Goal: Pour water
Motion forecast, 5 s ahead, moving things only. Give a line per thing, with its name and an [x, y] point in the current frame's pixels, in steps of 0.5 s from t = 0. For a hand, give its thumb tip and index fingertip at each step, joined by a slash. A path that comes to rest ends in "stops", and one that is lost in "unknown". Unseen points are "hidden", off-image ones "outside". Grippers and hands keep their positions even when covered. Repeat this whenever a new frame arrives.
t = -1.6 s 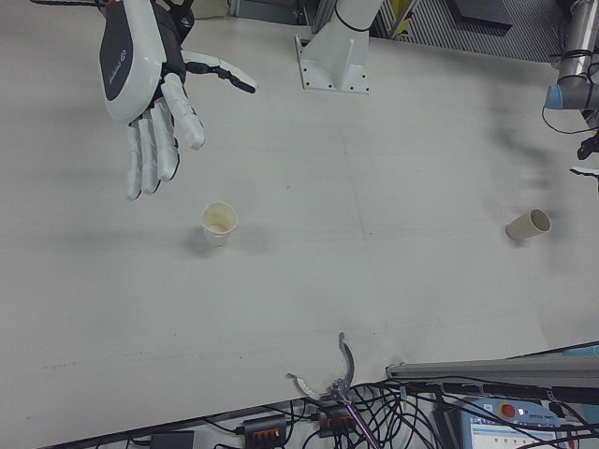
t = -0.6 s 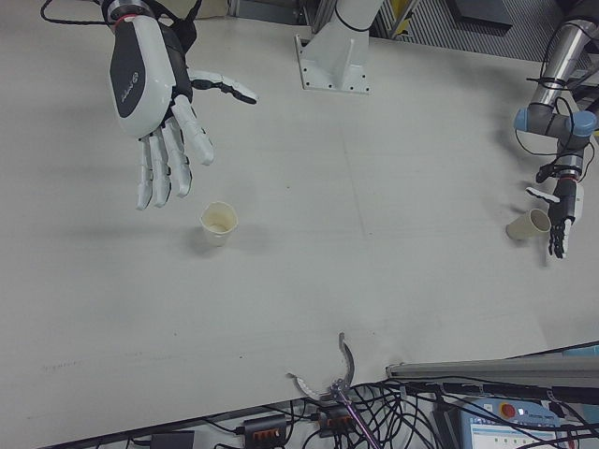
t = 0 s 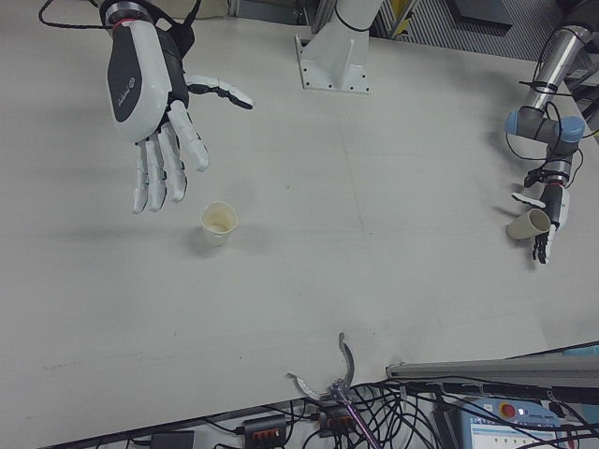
white paper cup: [219, 224] [219, 224] [219, 224] [219, 224] [219, 224] [219, 224] [219, 224] [219, 224] [219, 224] [225, 223] [232, 222]
beige paper cup: [528, 224] [529, 221] [531, 217] [535, 204] [539, 191] [535, 188] stops
left robot hand: [253, 107]/[202, 169] [251, 110]/[200, 173] [250, 113]/[199, 177] [251, 118]/[202, 182] [251, 125]/[206, 188] [243, 165]/[202, 231] [236, 198]/[200, 266] [234, 198]/[203, 263] [233, 198]/[205, 261] [234, 200]/[226, 252] [235, 202]/[249, 241]
right robot hand: [512, 195]/[547, 258] [510, 205]/[534, 244] [508, 215]/[521, 230] [512, 204]/[520, 214] [517, 191]/[521, 199] [512, 188]/[517, 197] stops

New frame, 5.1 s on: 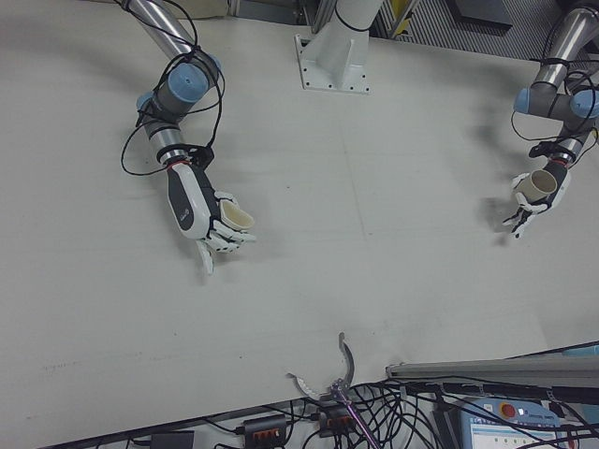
white paper cup: [234, 222] [258, 202] [282, 182] [308, 162] [341, 141] [369, 122] [352, 123] [335, 124] [299, 125] [247, 126] [239, 135]
beige paper cup: [535, 186] [484, 175] [432, 163] [388, 154] [375, 151] [367, 150] [406, 167] [445, 185] [504, 199] [581, 209] [589, 211]
left robot hand: [236, 203]/[256, 239] [260, 180]/[286, 212] [284, 158]/[316, 186] [311, 136]/[348, 162] [350, 120]/[388, 149] [383, 105]/[421, 138] [363, 103]/[398, 142] [343, 101]/[376, 146] [309, 101]/[333, 152] [263, 102]/[273, 160] [256, 113]/[262, 171]
right robot hand: [513, 186]/[517, 194] [463, 174]/[464, 183] [413, 161]/[411, 172] [370, 151]/[367, 162] [359, 147]/[356, 160] [353, 145]/[351, 160] [389, 164]/[388, 177] [425, 183]/[425, 193] [483, 198]/[488, 208] [561, 211]/[572, 221] [573, 210]/[580, 222]

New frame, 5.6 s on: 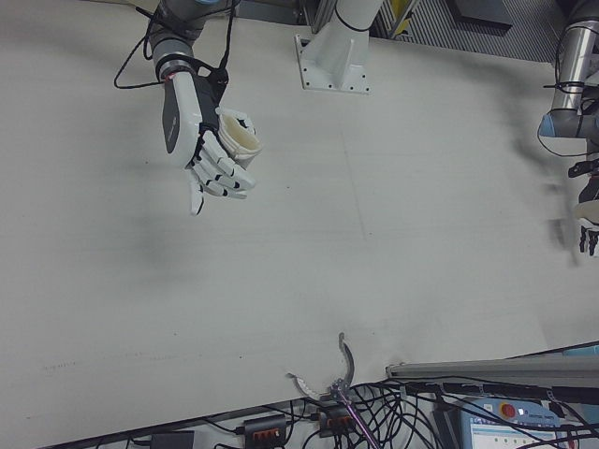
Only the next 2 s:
white paper cup: [237, 147] [239, 146] [242, 146] [237, 152] [222, 165]
beige paper cup: [590, 212] [579, 202] [569, 192] [555, 183] [538, 176]
left robot hand: [253, 127]/[256, 184] [255, 126]/[258, 184] [258, 126]/[261, 184] [253, 132]/[255, 189] [239, 146]/[239, 200]
right robot hand: [577, 208]/[579, 221] [582, 204]/[587, 229] [587, 201]/[595, 237] [591, 197]/[597, 241] [593, 191]/[597, 241]

